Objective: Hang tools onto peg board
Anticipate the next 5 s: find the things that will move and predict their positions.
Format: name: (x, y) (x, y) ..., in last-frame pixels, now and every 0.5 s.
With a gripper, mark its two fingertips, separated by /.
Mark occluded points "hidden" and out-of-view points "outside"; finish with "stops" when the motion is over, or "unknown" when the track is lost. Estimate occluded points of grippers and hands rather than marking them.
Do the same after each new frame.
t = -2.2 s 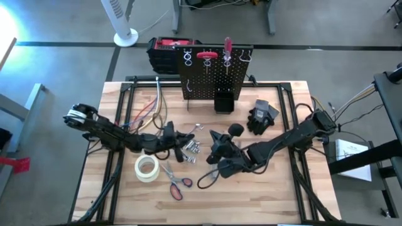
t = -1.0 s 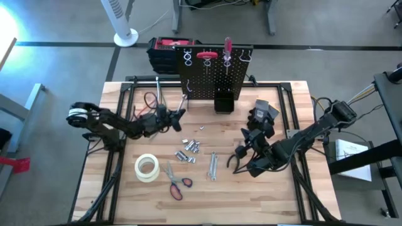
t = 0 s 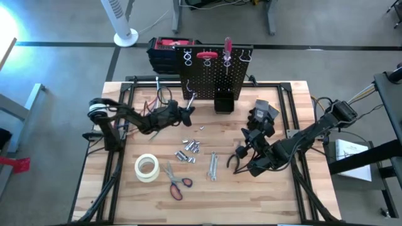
robot's left gripper: (195, 108)/(195, 108) (191, 104)/(191, 104) (190, 103)/(190, 103) (190, 104)/(190, 104) (189, 106)/(190, 107) (188, 110)/(192, 113) (185, 124)/(187, 128) (189, 143)/(189, 149) (189, 149)/(189, 155) stops
robot's right gripper: (242, 129)/(242, 129) (242, 129)/(242, 129) (242, 129)/(242, 129) (242, 130)/(242, 130) (242, 130)/(242, 130) (242, 130)/(242, 130) (239, 137)/(239, 137) (221, 158)/(221, 155) (217, 166)/(215, 159) (225, 167)/(223, 163) (229, 166)/(226, 161)

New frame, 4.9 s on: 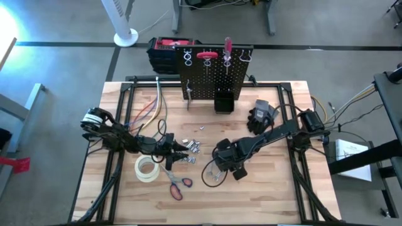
silver combination wrench: (219, 168) (219, 167) (218, 164) (220, 160) (217, 158) (216, 158) stops
robot's left gripper: (189, 150)/(189, 155) (190, 150)/(191, 156) (191, 150)/(191, 155) (204, 158)/(204, 164) (206, 157)/(206, 164) (203, 157)/(204, 164) (204, 158)/(204, 165) (209, 159)/(208, 166) (209, 160)/(209, 166) (210, 154)/(210, 161) (208, 159)/(208, 165)
robot's right gripper: (228, 166)/(225, 161) (229, 165)/(229, 163) (227, 160)/(227, 160) (224, 159)/(224, 159) (219, 163)/(219, 160) (223, 164)/(224, 159) (224, 160)/(224, 159) (219, 158)/(219, 158) (215, 157)/(215, 157) stops

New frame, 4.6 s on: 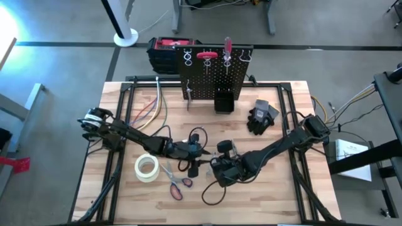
silver combination wrench: (214, 160) (213, 159) (212, 151) (210, 142) (195, 112) (191, 100) (189, 98) (189, 98) (187, 98) (188, 98) (190, 97)
robot's left gripper: (211, 154)/(211, 161) (208, 159)/(207, 165) (209, 160)/(209, 160) (207, 146)/(207, 146) (194, 116)/(194, 116) (191, 106)/(191, 106) (190, 104)/(190, 104) (190, 105)/(190, 105) (187, 107)/(187, 107) (187, 109)/(191, 111) (186, 124)/(188, 127)
robot's right gripper: (217, 159)/(217, 159) (215, 160)/(215, 160) (216, 158)/(216, 158) (221, 150)/(223, 145) (228, 147)/(231, 141) (231, 146)/(234, 142) (231, 146)/(234, 142) (231, 146)/(234, 142) (231, 146)/(234, 141) (231, 145)/(234, 141) (226, 150)/(228, 146)

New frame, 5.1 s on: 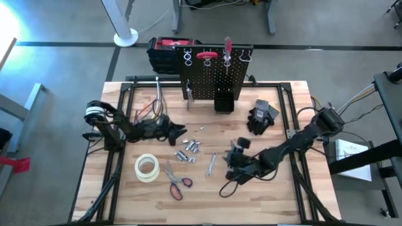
silver combination wrench: (212, 164) (212, 164) (212, 163) (212, 161) (214, 159) (217, 156) stops
robot's left gripper: (186, 127)/(187, 131) (190, 145)/(190, 150) (192, 149)/(191, 154) (191, 151)/(190, 157) (193, 153)/(192, 159) (206, 159)/(204, 166) (202, 159)/(201, 165) (201, 157)/(201, 163) (209, 155)/(209, 162) (205, 154)/(206, 160) (203, 151)/(204, 157)
robot's right gripper: (223, 156)/(224, 151) (212, 165)/(211, 160) (214, 159)/(212, 155) (218, 160)/(218, 160) (220, 157)/(220, 157) (220, 157)/(220, 157) (222, 158)/(221, 153) (222, 154)/(222, 154) (219, 156)/(219, 156) (224, 158)/(223, 153) (227, 158)/(226, 156)

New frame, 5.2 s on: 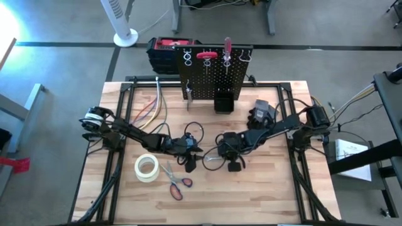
chrome socket: hidden hidden hidden (187, 140) (179, 137) (171, 132) (167, 128) stops
short chrome socket: hidden hidden hidden (180, 138) (173, 135) (165, 131) (162, 129) stops
robot's left gripper: (203, 151)/(204, 157) (207, 151)/(208, 157) (208, 152)/(209, 159) (213, 154)/(215, 160) (215, 156)/(216, 162) (217, 161)/(218, 167) (216, 159)/(217, 165) (218, 160)/(218, 166) (225, 165)/(224, 172) (226, 167)/(225, 174) (221, 164)/(221, 171)
robot's right gripper: (226, 158)/(226, 158) (222, 157)/(222, 156) (222, 162)/(222, 162) (223, 164)/(224, 157) (225, 155)/(225, 150) (222, 152)/(221, 147) (222, 154)/(224, 149) (225, 155)/(226, 153) (227, 165)/(226, 163) (226, 169)/(225, 167) (225, 166)/(224, 164)

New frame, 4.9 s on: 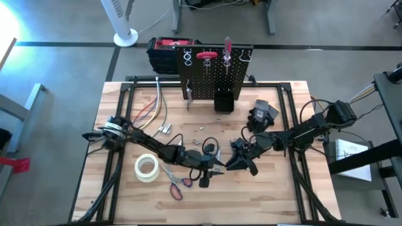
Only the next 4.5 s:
silver combination wrench: (218, 159) (218, 159) (222, 158) (224, 158) (224, 159) (222, 161) (222, 160) (224, 159) (226, 157) hidden
robot's left gripper: (225, 166)/(224, 173) (212, 160)/(213, 166) (215, 157)/(216, 163) (218, 158)/(219, 164) (217, 157)/(218, 163) (217, 155)/(219, 160) (217, 155)/(219, 161) (217, 156)/(218, 161) (217, 155)/(219, 161) (211, 156)/(213, 162)
robot's right gripper: (226, 169)/(225, 167) (226, 155)/(228, 153) (218, 159)/(221, 157) (216, 158)/(219, 156) (221, 164)/(222, 161) (220, 164)/(220, 163) (220, 160)/(221, 159) (215, 159)/(217, 156) (218, 159)/(218, 158) (217, 148)/(217, 148)

